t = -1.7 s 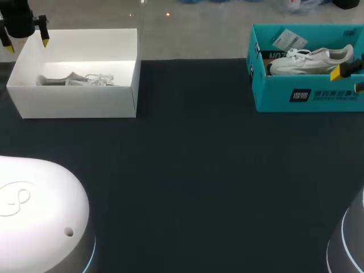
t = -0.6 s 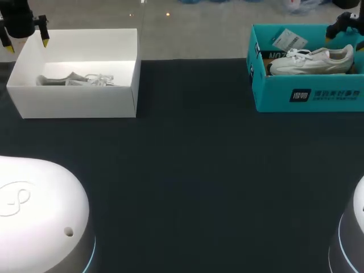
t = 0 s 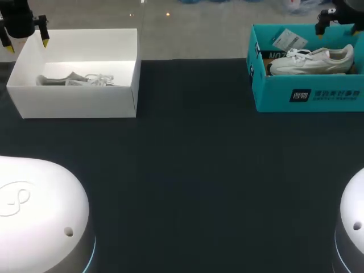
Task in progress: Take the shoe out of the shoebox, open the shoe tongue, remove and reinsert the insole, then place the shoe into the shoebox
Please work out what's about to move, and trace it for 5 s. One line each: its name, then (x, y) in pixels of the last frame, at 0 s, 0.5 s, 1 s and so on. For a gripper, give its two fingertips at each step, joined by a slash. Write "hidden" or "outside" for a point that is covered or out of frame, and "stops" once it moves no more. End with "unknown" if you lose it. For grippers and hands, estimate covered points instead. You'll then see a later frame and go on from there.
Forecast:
robot's right gripper: (320, 36)/(350, 33) (328, 34)/(358, 28) (342, 22)/outside (340, 22)/outside (339, 33)/outside (335, 41)/(362, 41) (337, 40)/(363, 42) (341, 43)/outside (338, 51)/outside (338, 59)/(363, 60) (346, 60)/(358, 61)

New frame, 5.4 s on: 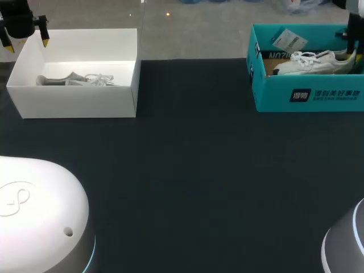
white sneaker: (315, 66) (319, 49) (323, 38) (327, 26) (327, 23) (322, 32) (318, 42) (309, 59) (297, 83) (287, 104) (286, 119)
robot's right gripper: (353, 60)/(355, 60) (359, 44)/(362, 44) outside outside outside outside outside (355, 60)/(358, 60) (351, 74)/(355, 74) (340, 84)/(344, 84) (342, 84)/(345, 84)

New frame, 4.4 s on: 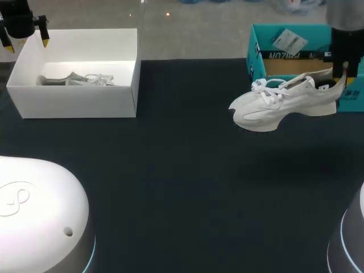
white sneaker: (287, 101) (286, 116) (284, 130) (267, 145) (249, 160) (234, 176) (227, 191) (224, 202) stops
robot's right gripper: (341, 84)/(345, 84) (342, 84)/(345, 84) (336, 99)/(340, 98) (319, 113)/(322, 113) (305, 131)/(308, 131) (288, 153)/(292, 153) (280, 167)/(283, 167) (275, 179)/(278, 179) (273, 182)/(276, 182) (249, 172)/(276, 171) (257, 177)/(289, 169)

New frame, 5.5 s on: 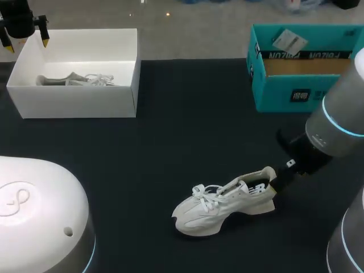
robot's right gripper: (274, 190)/(297, 174) (298, 195)/(299, 174) (310, 189)/(305, 164) (313, 195)/(313, 167) (321, 191)/(321, 164) (322, 188)/(320, 160) (324, 192)/(321, 164) (329, 193)/(324, 164) (328, 195)/(325, 166) (328, 195)/(324, 166) (308, 201)/(300, 172)

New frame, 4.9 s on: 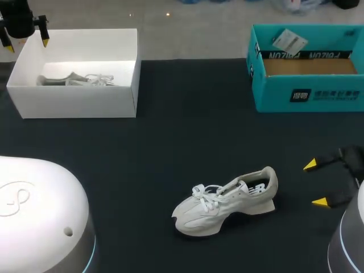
white sneaker: (225, 203) (225, 203) (225, 203) (225, 204) (224, 204) (226, 201) (228, 198) stops
robot's left gripper: (43, 46)/(14, 51) (43, 46)/(15, 51) (43, 46)/(14, 51) (43, 46)/(14, 51) (43, 46)/(14, 51) (43, 46)/(14, 51) (43, 46)/(14, 51) (43, 46)/(14, 51) (43, 46)/(14, 51) (43, 46)/(14, 51) (70, 46)/(42, 52)
robot's right gripper: (313, 202)/(305, 173) (295, 197)/(286, 171) (281, 200)/(270, 174) (272, 207)/(260, 182) (263, 211)/(254, 186) (260, 210)/(255, 189) (265, 204)/(263, 182) (264, 209)/(264, 187) stops

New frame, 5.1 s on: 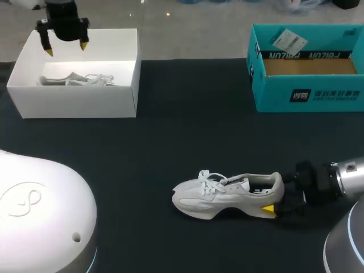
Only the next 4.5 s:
robot's left gripper: (80, 49)/(53, 54) (113, 58)/(84, 61) (129, 69)/(105, 81) (134, 69)/(114, 83) (161, 77)/(155, 96) (176, 85)/(184, 106) (169, 84)/(188, 102) (173, 100)/(200, 116) (194, 126)/(222, 140) (214, 149)/(245, 158)

